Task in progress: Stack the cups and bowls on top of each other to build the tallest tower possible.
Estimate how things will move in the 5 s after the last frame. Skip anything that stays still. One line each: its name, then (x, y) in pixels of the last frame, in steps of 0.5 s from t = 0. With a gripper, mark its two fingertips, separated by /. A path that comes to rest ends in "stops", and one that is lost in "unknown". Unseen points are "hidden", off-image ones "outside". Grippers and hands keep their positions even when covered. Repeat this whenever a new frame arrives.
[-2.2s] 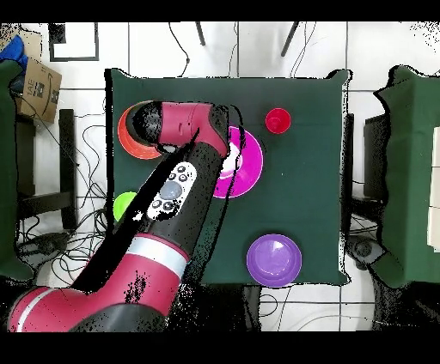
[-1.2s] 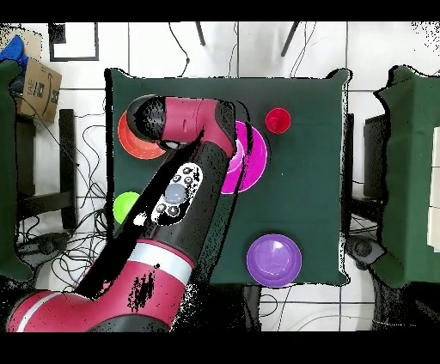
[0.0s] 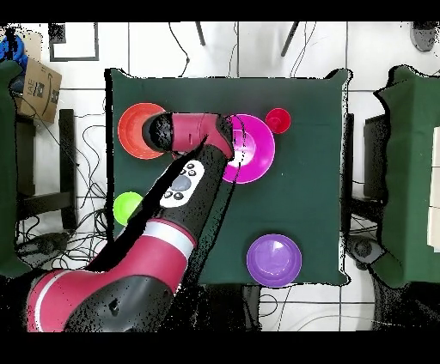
large magenta bowl: (240, 149) (236, 157) (235, 157) (229, 160) (226, 154) (227, 158) (234, 170) (248, 187) (265, 192) (277, 193) (275, 190)
gripper: (219, 131)/(219, 131) (217, 136)/(217, 136) (216, 138)/(216, 138) (214, 137)/(214, 137) (211, 130)/(211, 130) (211, 130)/(211, 130) (215, 141)/(215, 141) (229, 160)/(229, 160) (249, 169)/(249, 169) (257, 168)/(257, 168) (257, 168)/(258, 169)

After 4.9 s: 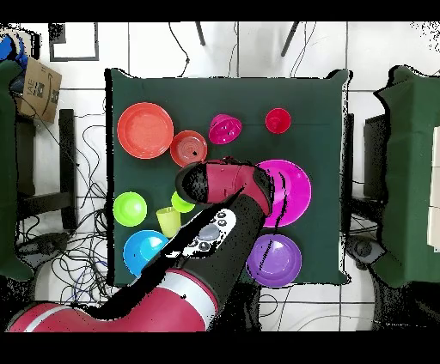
large magenta bowl: (277, 194) (269, 179) stops
gripper: (257, 168)/(257, 168) (254, 165)/(266, 172) (256, 165)/(267, 173) (246, 162)/(257, 169) (235, 161)/(246, 169) (234, 156)/(244, 165) (229, 140)/(239, 149) (216, 129)/(227, 137) (212, 130)/(222, 138) (205, 146)/(215, 153) (205, 147)/(215, 154)

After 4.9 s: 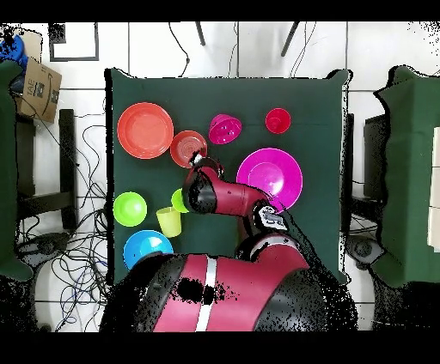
small pink bowl: (225, 129) (225, 129) (225, 129) (225, 129) (230, 124) (237, 117) (239, 111) stops
gripper: (205, 149)/(215, 156) (205, 146)/(215, 153) (204, 145)/(215, 152) (204, 142)/(214, 148) (207, 132)/(218, 138) (212, 121)/(223, 127) (214, 117)/(224, 123) (212, 113)/(222, 119) (218, 110)/(229, 117) (224, 113)/(235, 120) (224, 120)/(235, 127)

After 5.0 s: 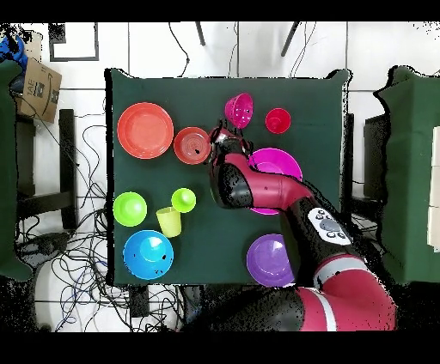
gripper: (224, 120)/(235, 127) (226, 127)/(236, 134) (234, 133)/(245, 139) (238, 125)/(248, 131) (249, 107)/(260, 114) (246, 98)/(256, 105) (226, 90)/(236, 97) (207, 97)/(217, 104) (203, 103)/(215, 109) (219, 103)/(229, 110) (233, 108)/(243, 115)

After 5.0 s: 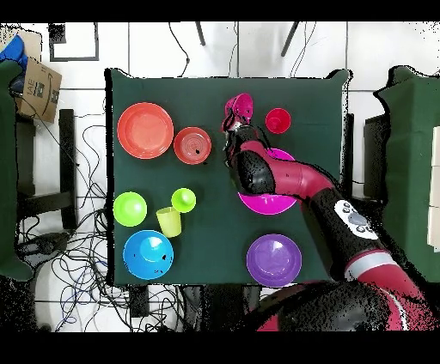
small pink bowl: (239, 111) (239, 111) (237, 115) (233, 128) (237, 120) (246, 118) (247, 117) (244, 117) (238, 116) (235, 114) (234, 113)
gripper: (233, 108)/(243, 115) (230, 113)/(240, 120) (223, 122)/(233, 128) (218, 124)/(229, 129) (222, 123)/(233, 128) (231, 122)/(242, 128) (239, 120)/(250, 126) (247, 121)/(247, 121) (247, 118)/(247, 118) (246, 112)/(246, 112) (245, 110)/(245, 110)

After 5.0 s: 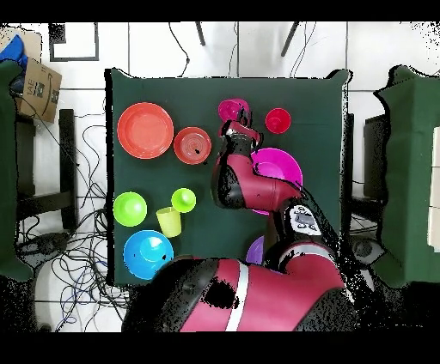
gripper: (245, 110)/(245, 110) (245, 112)/(245, 112) (240, 122)/(240, 122) (243, 119)/(243, 119) (244, 117)/(244, 117) (248, 113)/(248, 113) (246, 105)/(246, 105) (247, 100)/(247, 100) (242, 100)/(242, 100) (238, 104)/(238, 104) (236, 109)/(239, 110)

